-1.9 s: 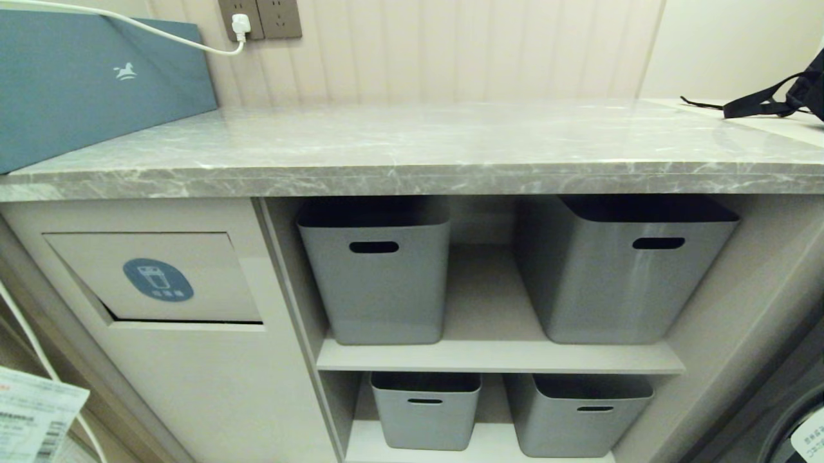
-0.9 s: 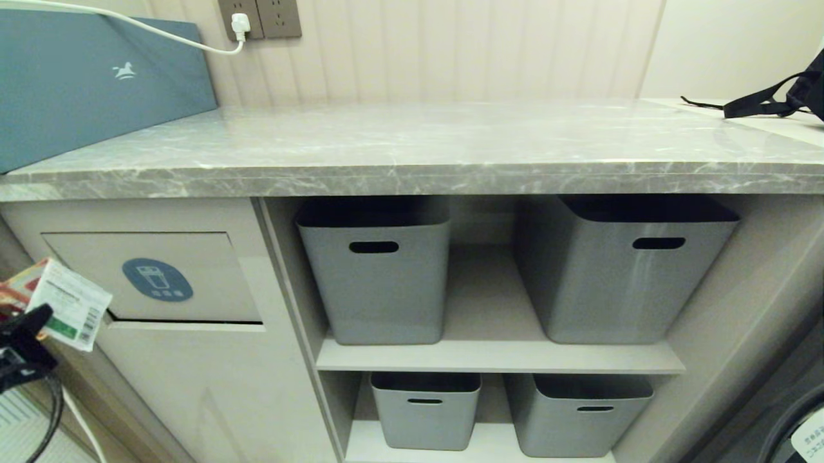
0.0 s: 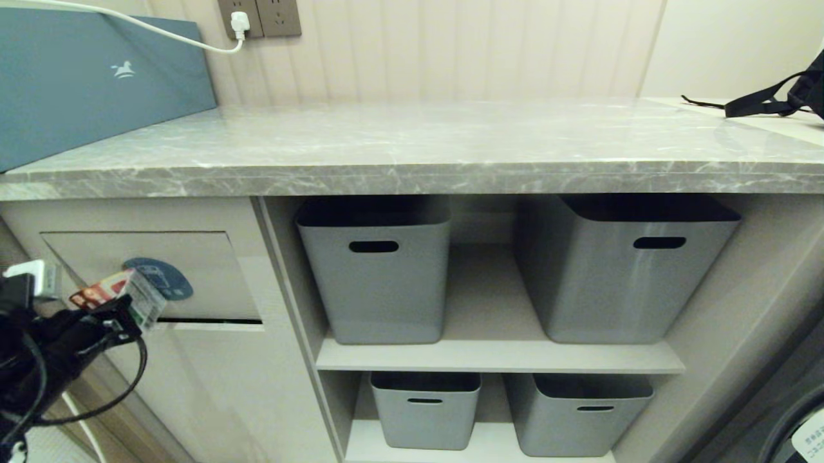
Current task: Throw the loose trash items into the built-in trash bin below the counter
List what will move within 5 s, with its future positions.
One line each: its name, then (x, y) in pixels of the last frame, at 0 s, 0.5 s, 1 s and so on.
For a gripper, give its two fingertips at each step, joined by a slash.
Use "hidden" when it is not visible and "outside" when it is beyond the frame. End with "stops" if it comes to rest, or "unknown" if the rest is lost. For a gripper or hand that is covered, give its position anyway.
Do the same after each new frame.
red and white snack packet: (122, 301) (135, 297) (167, 271) (193, 268) (208, 269) (215, 280) (210, 289) (205, 296) (201, 305) (202, 315) (207, 317)
trash bin flap with blue sticker: (156, 275) (160, 264) (162, 250) (163, 244) (163, 245) (163, 251) (162, 258) (161, 263) (159, 267) stops
robot's left gripper: (126, 298)/(128, 298) (160, 298)/(161, 298) (188, 275)/(189, 275) (213, 264)/(214, 264) (227, 267)/(228, 267) (218, 273)/(240, 276) (200, 283)/(240, 287) (192, 283)/(240, 288) (204, 294)/(227, 296) (207, 311)/(209, 311) (164, 308)/(165, 308)

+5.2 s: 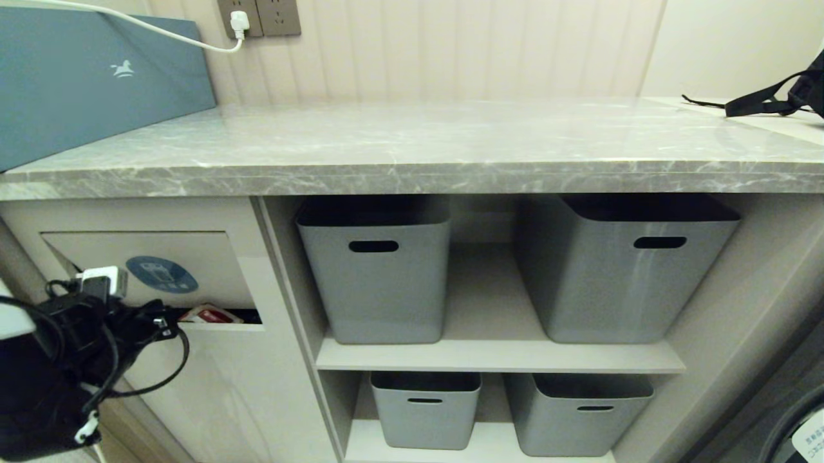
robot's left gripper: (160, 302)/(161, 302) (191, 272)/(193, 272) (195, 280)/(196, 280) (171, 286)/(172, 286) (119, 310)/(121, 310) (79, 325)/(81, 326) (55, 406)/(58, 407) outside outside outside outside

